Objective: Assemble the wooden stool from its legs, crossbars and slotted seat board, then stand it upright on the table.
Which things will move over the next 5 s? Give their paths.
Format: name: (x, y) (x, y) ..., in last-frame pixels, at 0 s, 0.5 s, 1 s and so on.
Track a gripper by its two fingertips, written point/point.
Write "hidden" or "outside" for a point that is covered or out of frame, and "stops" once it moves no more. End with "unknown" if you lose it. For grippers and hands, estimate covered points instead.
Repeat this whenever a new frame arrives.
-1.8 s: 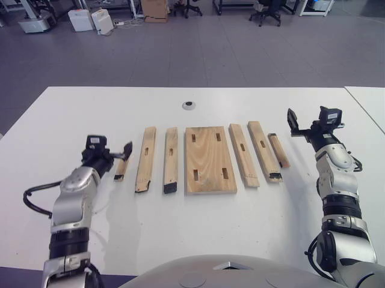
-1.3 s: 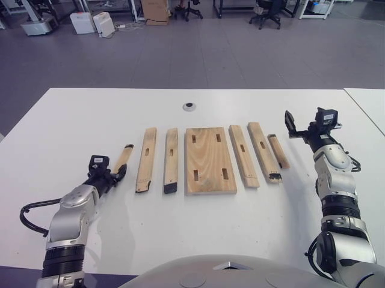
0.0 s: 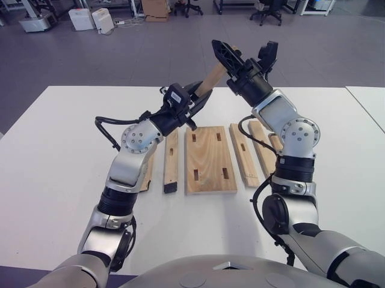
slotted wooden seat board: (209, 159) (209, 159) (209, 159) (209, 159) (209, 159) (209, 159) (208, 160) (208, 160) (203, 159) (201, 159) (209, 161)
short wooden crossbar: (215, 75) (245, 89) (254, 120) (256, 135) (253, 137) (244, 116) (230, 101) (204, 97) (185, 124) (184, 147) (203, 154)
slotted wooden leg: (244, 154) (244, 154) (245, 154) (249, 155) (250, 154) (235, 134) (211, 117) (184, 111) (161, 132) (154, 150) (172, 153)
left gripper: (203, 81)/(212, 89) (189, 92)/(203, 104) (150, 93)/(167, 98) (136, 94)/(154, 96) (137, 94)/(156, 96) (168, 95)/(179, 94) (192, 87)/(200, 85) (168, 84)/(175, 82) (145, 110)/(154, 107) (133, 115)/(145, 111) (132, 77)/(150, 72)
right gripper: (212, 40)/(224, 43) (244, 70)/(253, 71) (252, 104)/(261, 105) (250, 126)/(260, 124) (243, 146)/(256, 140) (229, 137)/(243, 129) (207, 125)/(222, 114) (200, 127)/(214, 112) (212, 158)/(223, 143) (227, 173)/(237, 159) (242, 153)/(255, 140)

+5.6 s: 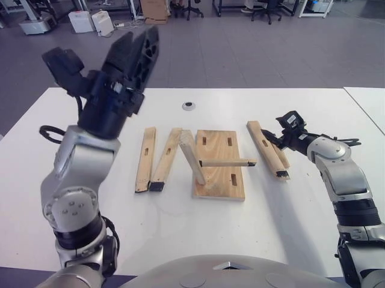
slotted wooden seat board: (218, 164) (218, 164) (218, 164) (218, 164) (218, 164) (218, 164) (218, 164) (227, 163) (235, 155) (233, 157) (225, 158)
short wooden crossbar: (227, 163) (227, 163) (227, 163) (227, 163) (227, 163) (227, 163) (227, 163) (246, 160) (255, 151) (251, 152) (244, 154)
slotted wooden leg: (192, 157) (192, 157) (192, 157) (192, 157) (192, 157) (192, 157) (192, 157) (214, 159) (224, 151) (222, 151) (215, 154)
black-tipped wooden leg: (167, 158) (167, 158) (186, 82) (226, 58) (233, 70) (278, 161) (281, 156) (289, 150) (287, 146) (283, 145) (276, 145)
left gripper: (131, 32)/(156, 25) (156, 158)/(177, 161) (172, 99)/(190, 102) (197, 77)/(215, 88) (202, 78)/(215, 95) (154, 78)/(180, 97) (157, 82)/(183, 100) (161, 85)/(186, 102) (189, 76)/(218, 95) (206, 83)/(235, 101) (191, 32)/(229, 56)
right gripper: (260, 129)/(276, 118) (253, 133)/(267, 122) (247, 97)/(263, 92) (230, 10)/(243, 13) (242, 28)/(256, 31) (293, 131)/(304, 135) (293, 125)/(304, 127) (295, 117)/(309, 120) (289, 115)/(301, 114) (260, 136)/(280, 130) (301, 65)/(323, 58)

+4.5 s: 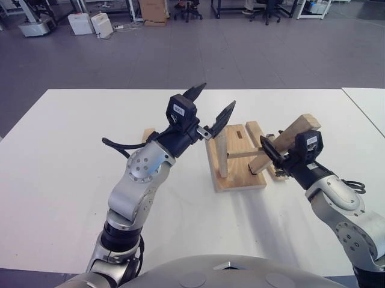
slotted wooden seat board: (233, 157) (225, 158) (227, 158) (219, 186) (225, 185) (208, 167) (208, 160) stops
short wooden crossbar: (251, 152) (244, 154) (239, 157) (201, 186) (203, 181) (176, 131) (204, 110) stops
slotted wooden leg: (222, 151) (215, 154) (210, 156) (174, 161) (182, 151) (187, 110) (227, 105) stops
black-tipped wooden leg: (283, 145) (276, 145) (273, 149) (231, 208) (225, 202) (158, 142) (179, 108) stops
short wooden crossbar: (279, 151) (279, 151) (279, 151) (279, 151) (279, 151) (279, 151) (279, 151) (279, 151) (285, 134) (291, 118) (238, 35)
left gripper: (206, 83)/(235, 101) (191, 32)/(229, 56) (206, 88)/(233, 109) (140, 169)/(155, 184) (180, 173)/(187, 197) (139, 128)/(154, 148) (174, 126)/(184, 142) (170, 118)/(185, 134) (173, 89)/(193, 100) (176, 60)/(202, 65) (203, 3)/(220, 2)
right gripper: (260, 136)/(280, 130) (301, 65)/(323, 58) (282, 88)/(294, 87) (215, 179)/(223, 166) (260, 164)/(262, 149) (245, 131)/(253, 116) (229, 156)/(235, 142) (272, 142)/(285, 137) (279, 133)/(292, 130) (286, 124)/(300, 122) (228, 39)/(243, 25)

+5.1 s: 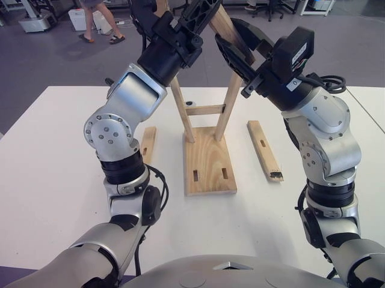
short wooden crossbar: (227, 31) (221, 34) (191, 69) (162, 104) (132, 139) (129, 139) (133, 141) (154, 2) (210, 18) (249, 119) (249, 141)
slotted wooden leg: (144, 160) (144, 160) (142, 160) (139, 160) (137, 161) (137, 161) (137, 161) (165, 15) (226, 37) (268, 133) (273, 149)
left gripper: (208, 0)/(223, 0) (203, 0)/(218, 0) (177, 43)/(190, 42) (151, 86)/(162, 84) (125, 128)/(134, 127) (127, 148)/(141, 150) (125, 167)/(141, 167) (144, 34)/(170, 41) (195, 55)/(216, 69) (192, 128)/(207, 154) (178, 131)/(199, 159)
right gripper: (216, 34)/(231, 18) (212, 45)/(229, 25) (231, 68)/(247, 53) (250, 92)/(266, 81) (269, 115)/(285, 109) (266, 112)/(283, 104) (262, 113)/(278, 106) (244, 0)/(256, 0) (248, 0)/(262, 0) (275, 100)/(285, 103) (276, 120)/(286, 124)

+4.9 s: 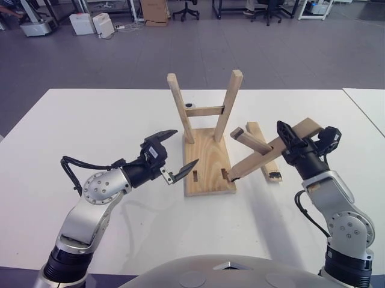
slotted wooden seat board: (208, 160) (208, 160) (209, 161) (217, 158) stops
short wooden crossbar: (204, 110) (204, 110) (205, 111) (210, 109) stops
slotted wooden leg: (227, 105) (227, 105) (229, 106) (233, 102) stops
black-tipped wooden leg: (179, 108) (179, 108) (181, 109) (188, 108) stops
short wooden crossbar: (251, 141) (243, 139) (243, 141) (235, 145) (231, 147) stops
slotted wooden leg: (275, 150) (268, 147) (268, 148) (264, 141) (262, 138) stops
black-tipped wooden leg: (264, 151) (264, 151) (264, 151) (264, 151) (264, 151) (264, 151) (262, 110) (258, 42) (242, 21) (208, 70) (175, 119)
left gripper: (177, 131)/(199, 159) (179, 131)/(201, 157) (177, 133)/(199, 159) (180, 134)/(202, 159) (178, 133)/(199, 158) (173, 132)/(194, 156) outside outside outside outside (149, 122)/(158, 121)
right gripper: (278, 121)/(288, 124) (271, 118)/(282, 121) (269, 119)/(280, 123) (257, 116)/(267, 115) (250, 111)/(261, 109) (267, 119)/(279, 110) (271, 95)/(287, 81) (256, 45)/(280, 30) (247, 36)/(274, 22) (248, 89)/(269, 75) (249, 142)/(264, 129)

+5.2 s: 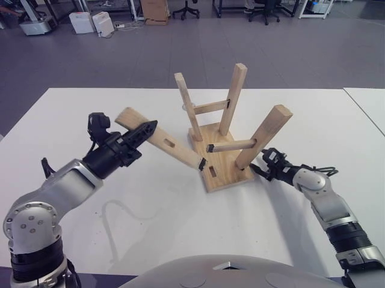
slotted wooden seat board: (220, 156) (205, 153) (199, 152) (197, 151) (197, 151) (204, 150) (211, 149) (217, 149) (217, 149) (202, 176) (208, 164)
short wooden crossbar: (211, 107) (206, 105) (203, 104) (202, 104) (203, 103) (206, 103) (210, 102) (212, 101) (212, 101) (222, 126) (243, 135)
slotted wooden leg: (233, 100) (229, 101) (227, 102) (226, 102) (226, 102) (229, 100) (232, 98) (235, 96) (235, 96) (247, 130) (259, 152)
black-tipped wooden leg: (188, 107) (183, 102) (181, 99) (181, 99) (181, 98) (184, 99) (187, 99) (189, 100) (189, 100) (201, 113) (238, 114)
short wooden crossbar: (231, 146) (206, 144) (195, 141) (193, 140) (194, 140) (204, 141) (216, 142) (225, 142) (225, 142) (186, 170) (177, 135)
slotted wooden leg: (263, 137) (238, 141) (227, 141) (225, 141) (225, 140) (235, 139) (248, 137) (257, 135) (257, 135) (216, 179) (173, 157)
black-tipped wooden leg: (161, 139) (153, 142) (147, 140) (153, 138) (163, 134) (174, 135) (186, 137) (195, 139) (195, 139) (159, 151) (175, 115)
left gripper: (149, 122)/(158, 121) (137, 126)/(145, 125) (133, 123)/(141, 123) (140, 121)/(149, 121) (151, 116)/(163, 116) (167, 86)/(182, 89) (184, 50)/(202, 57) (178, 23)/(197, 32) (108, 25)/(123, 26) (144, 180)/(152, 194) (163, 150)/(170, 161)
right gripper: (250, 163)/(262, 151) (229, 166)/(240, 151) (221, 165)/(231, 149) (218, 166)/(227, 150) (215, 167)/(225, 150) (226, 128)/(239, 113) (241, 80)/(257, 66) (249, 60)/(265, 49) (238, 122)/(248, 111) (259, 179)/(269, 167) (248, 167)/(256, 155)

